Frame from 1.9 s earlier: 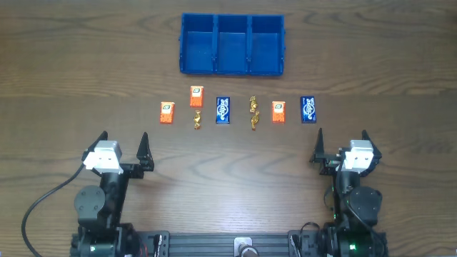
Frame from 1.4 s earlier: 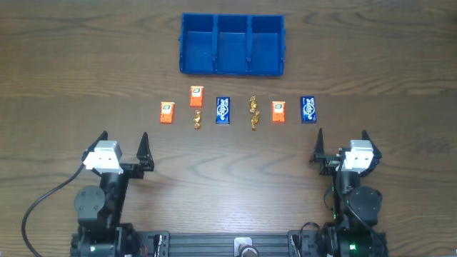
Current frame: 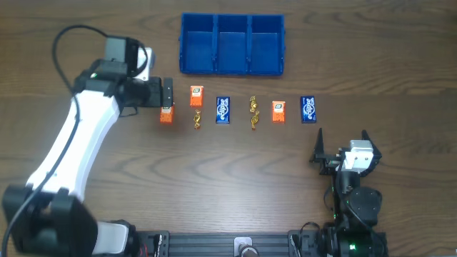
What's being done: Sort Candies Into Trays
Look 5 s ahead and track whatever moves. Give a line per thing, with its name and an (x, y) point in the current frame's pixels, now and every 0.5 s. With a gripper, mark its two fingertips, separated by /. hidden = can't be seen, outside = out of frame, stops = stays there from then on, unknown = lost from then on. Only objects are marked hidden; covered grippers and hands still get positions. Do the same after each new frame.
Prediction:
orange Tic Tac box: (166, 113) (166, 113) (166, 113) (166, 113) (166, 113) (166, 110) (174, 91) (184, 67) (194, 44) (197, 57) hidden
robot's left gripper: (142, 83)/(176, 85) (156, 103)/(186, 106) (157, 104)/(186, 108) (160, 105)/(184, 108) (164, 106)/(180, 108) (168, 105)/(178, 106) (172, 35)/(184, 36) (194, 30)/(205, 31) (197, 31)/(207, 32) (186, 27)/(216, 29) (186, 53)/(218, 54)

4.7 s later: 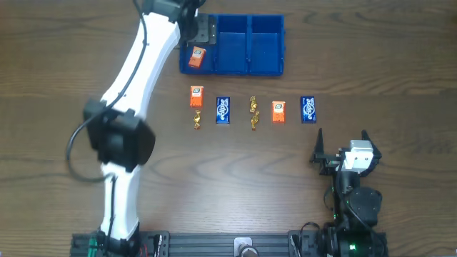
orange Tic Tac box: (196, 96) (196, 96) hidden (196, 98) (196, 98) hidden hidden (195, 38) (195, 42) (196, 55) (196, 55)
robot's left gripper: (185, 29)/(216, 30) (184, 89)/(212, 90) (191, 95)/(215, 96) (188, 91)/(210, 91) (195, 92)/(206, 92) (202, 89)/(211, 89) (199, 25)/(210, 25) (194, 29)/(205, 29) (196, 29)/(206, 30) (192, 28)/(219, 30) (283, 86)/(310, 91)

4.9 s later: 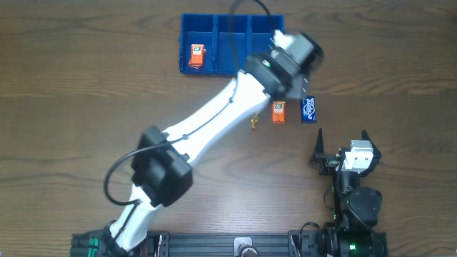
orange Tic Tac box: (278, 112) (278, 112) (278, 112) hidden hidden hidden (198, 45) (197, 46) (199, 54) stops
robot's left gripper: (275, 73)/(304, 78) (277, 102)/(301, 104) (275, 107)/(296, 108) (280, 107)/(293, 107) (275, 82)/(286, 82) (194, 12)/(207, 9) (196, 35)/(207, 35) (196, 30)/(208, 30) (188, 24)/(213, 25) outside (77, 99)/(116, 101)

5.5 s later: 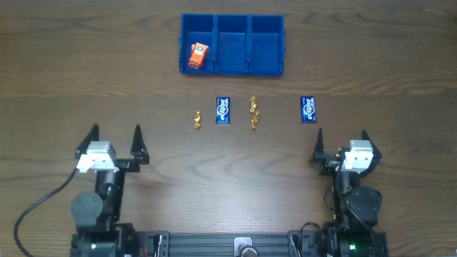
robot's left gripper: (100, 119)/(141, 122) (109, 127)/(148, 131) stops
robot's right gripper: (324, 127)/(364, 129) (323, 127)/(364, 129) (324, 127)/(364, 129) (322, 122)/(362, 124) (318, 89)/(359, 90) (294, 110)/(327, 110) (294, 105)/(326, 105) (299, 103)/(328, 103) (298, 106)/(323, 106) (304, 106)/(314, 106) (293, 66)/(302, 65)

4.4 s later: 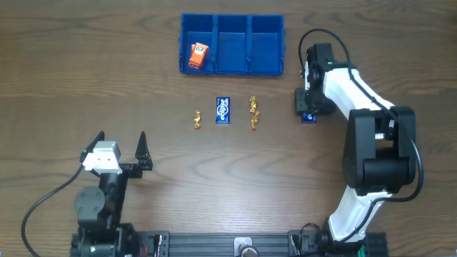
blue Eclipse gum pack: (308, 109) hidden hidden hidden hidden (237, 56) stops
robot's right gripper: (303, 106)/(316, 106) (301, 94)/(309, 93) (241, 9)/(252, 8) (225, 30)/(235, 29) (229, 32)/(239, 32) (218, 35)/(251, 35) (211, 70)/(247, 67) (212, 99)/(244, 96) (211, 107)/(236, 104) (220, 107)/(226, 107) (215, 77)/(225, 77)

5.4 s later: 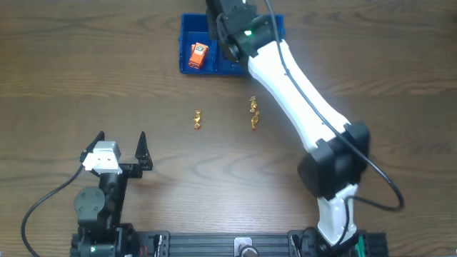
robot's right gripper: (223, 8)/(234, 7) (232, 22)/(242, 22) (225, 30)/(245, 29) (216, 33)/(251, 31) (183, 96)/(217, 89) (182, 120)/(212, 115) (188, 118)/(204, 117) (194, 117)/(199, 116) (216, 62)/(222, 62) (258, 19)/(263, 19) (262, 23)/(267, 23)

